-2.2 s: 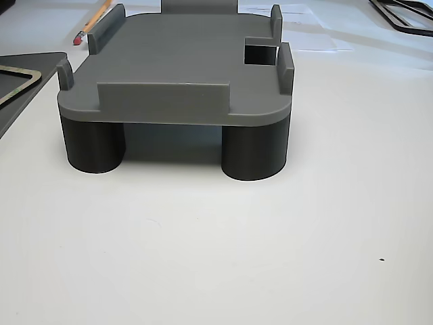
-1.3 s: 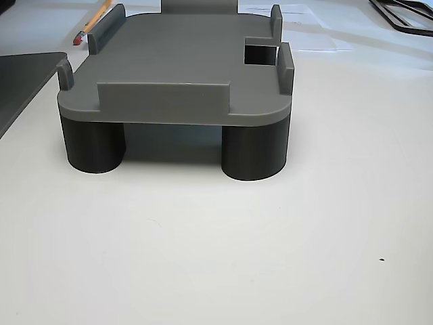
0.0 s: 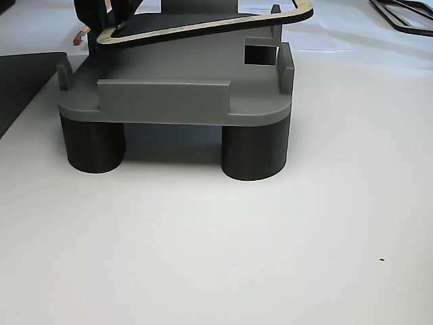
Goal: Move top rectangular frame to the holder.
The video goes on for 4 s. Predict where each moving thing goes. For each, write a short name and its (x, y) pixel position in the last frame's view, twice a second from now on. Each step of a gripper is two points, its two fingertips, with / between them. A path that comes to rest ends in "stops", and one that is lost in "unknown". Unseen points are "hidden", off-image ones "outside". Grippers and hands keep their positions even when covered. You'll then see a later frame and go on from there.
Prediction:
rectangular frame with tan adhesive backing: (205, 3) (197, 15) (190, 26) (184, 37) (185, 48) stops
black gripper: (99, 35)/(119, 28) (89, 46)/(109, 41) (79, 58)/(98, 53) (72, 58)/(90, 56) (75, 10)/(92, 18) outside outside outside outside

